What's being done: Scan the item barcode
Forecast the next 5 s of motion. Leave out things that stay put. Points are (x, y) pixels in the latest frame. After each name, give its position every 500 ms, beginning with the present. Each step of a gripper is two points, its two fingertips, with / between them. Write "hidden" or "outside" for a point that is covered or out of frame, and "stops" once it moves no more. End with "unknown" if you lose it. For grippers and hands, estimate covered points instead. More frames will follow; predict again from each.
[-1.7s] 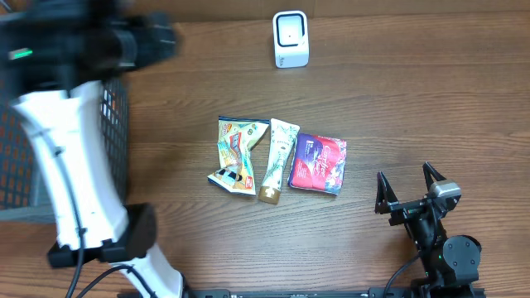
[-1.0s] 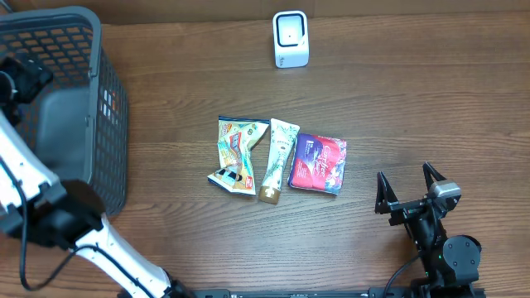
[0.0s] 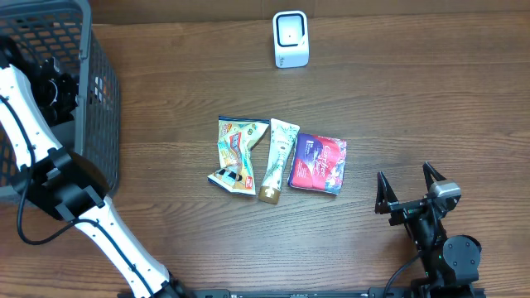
grey plastic basket: (50, 101) (50, 101) (50, 101) (53, 105) (54, 107) (54, 108) (57, 112) (60, 117) stops
small orange and white packet: (99, 89) (99, 89) (99, 89) (102, 94) (102, 96) (102, 97) (105, 101) (109, 106) (111, 109) stops
robot's left gripper: (75, 114)/(96, 99) (57, 96)/(68, 88) (64, 157)/(64, 157) (46, 184)/(47, 184) (47, 200)/(47, 199) (32, 175)/(32, 175) (47, 199)/(47, 199) (65, 194)/(65, 194) (73, 190)/(73, 190) (60, 172)/(60, 172) (25, 143)/(46, 114)

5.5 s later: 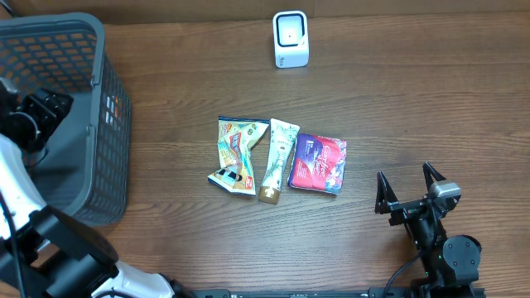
small orange and white packet: (112, 109) (112, 109) hidden hidden hidden (114, 102) (236, 138) (263, 161) (263, 167) stops
robot's left gripper: (54, 122)/(71, 100) (76, 110)/(103, 95) (90, 118)/(115, 106) (112, 120)/(112, 120) (60, 99)/(60, 98) (130, 101)/(130, 101) (251, 147)/(251, 147) (264, 161)/(273, 161) (245, 141)/(269, 138) (222, 139)/(251, 136) (148, 173)/(203, 160)

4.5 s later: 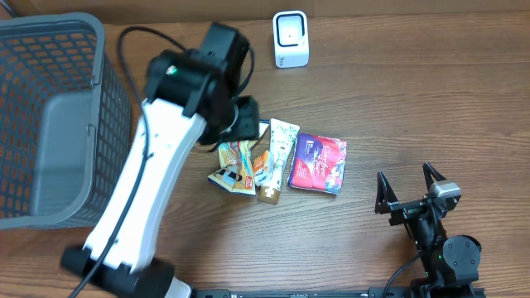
robot's left gripper: (226, 136)/(254, 133) (149, 173)/(204, 159) (150, 171)/(205, 157) (155, 166)/(209, 153) (158, 165)/(211, 151) (173, 163)/(225, 149) (169, 163)/(220, 149) (153, 160)/(202, 138) (133, 163)/(179, 136) stops
robot's right gripper: (379, 174)/(422, 164) (379, 174)/(422, 164) (379, 174)/(422, 164) (379, 174)/(422, 164) (379, 174)/(422, 164) (366, 182)/(402, 163) (357, 200)/(386, 168) (335, 151)/(354, 130) (283, 190)/(318, 169) (290, 185)/(314, 168) (291, 183)/(312, 168)

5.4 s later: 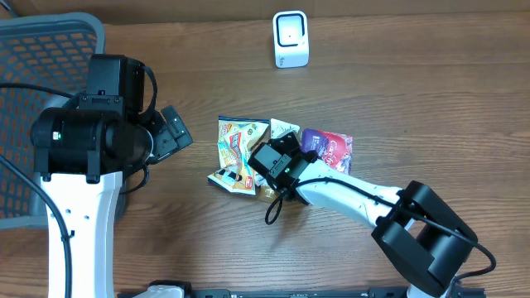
pink and purple Carefree pack: (325, 158) (316, 151) (320, 147) (344, 164) (364, 163) (368, 163) (365, 160) (356, 140) (347, 120) stops
robot's right gripper: (311, 169)/(313, 167) (300, 143)/(302, 143) (319, 133)/(320, 133) (350, 146)/(356, 148) (384, 137)/(419, 141) (374, 157)/(391, 159) (373, 180)/(381, 181) (349, 135)/(359, 139) (361, 97)/(384, 105) (350, 115)/(375, 124) (358, 129)/(359, 129)

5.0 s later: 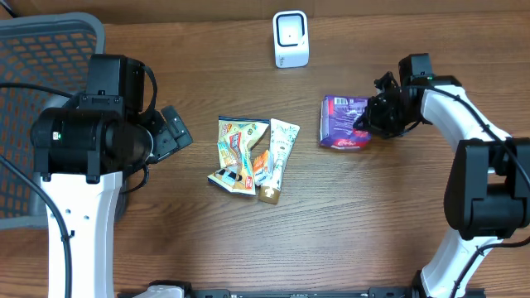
pink and purple Carefree pack: (345, 123) (385, 152) (425, 182) (411, 175) (388, 168) (377, 165) (375, 164) (368, 159) (362, 154) (341, 124) (300, 54)
robot's right gripper: (358, 129)/(359, 129) (420, 143)/(422, 143) (436, 179)/(438, 179) (410, 169)/(419, 171) (355, 164)/(389, 169) (345, 138)/(388, 145) (364, 154)/(405, 159) (378, 147)/(404, 155) (380, 157)/(383, 159) (354, 125)/(355, 125) (314, 62)/(314, 62)

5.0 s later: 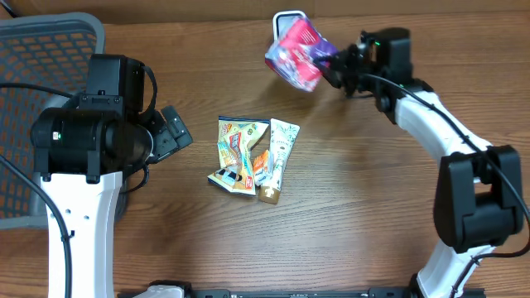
pink and purple Carefree pack: (300, 54) (293, 5) (273, 25) (298, 24) (415, 53) (508, 104) hidden hidden hidden hidden hidden
robot's right gripper: (314, 62)/(314, 62) (314, 13)/(314, 13) (289, 34)/(289, 34) (294, 34)/(294, 34) (444, 47)/(444, 47) outside outside (483, 59)/(491, 90) (314, 107)/(344, 114) (274, 148)/(294, 149) (272, 169)/(291, 171)

